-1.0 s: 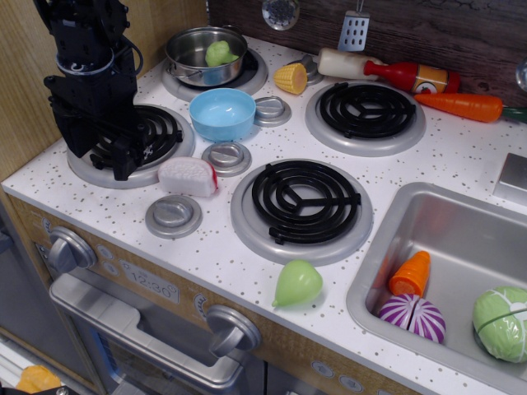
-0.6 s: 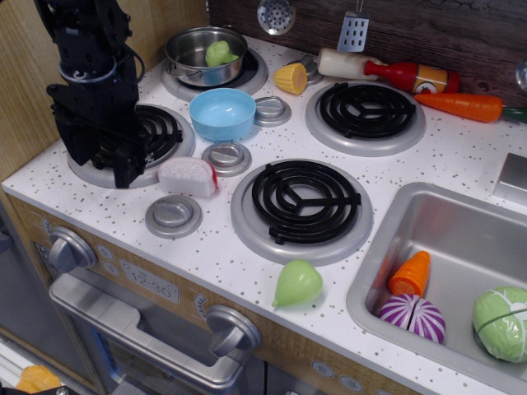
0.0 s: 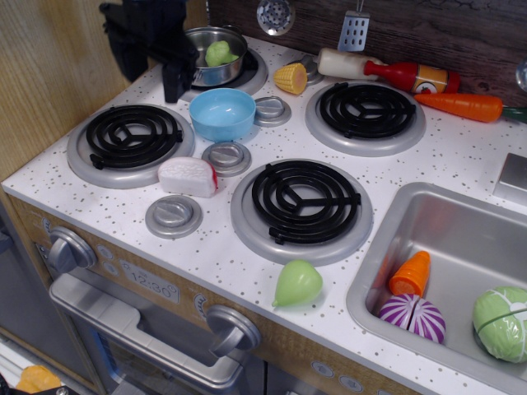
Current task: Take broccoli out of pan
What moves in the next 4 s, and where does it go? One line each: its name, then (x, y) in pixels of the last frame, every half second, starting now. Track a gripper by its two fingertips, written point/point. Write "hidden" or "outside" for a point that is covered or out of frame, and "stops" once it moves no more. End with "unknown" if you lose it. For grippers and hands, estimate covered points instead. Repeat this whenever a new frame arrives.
green toy broccoli: (221, 54) (221, 54) (221, 54) (219, 55) (218, 55) (207, 55) (175, 20) (163, 61) (152, 102)
black robot gripper: (132, 80)/(171, 101) (160, 61)/(196, 81) (189, 42)/(221, 62) (191, 50)/(223, 67) (194, 58)/(226, 72) (189, 54)/(215, 68) (158, 20)/(184, 37) (143, 60)/(173, 77) (128, 100)/(162, 116)

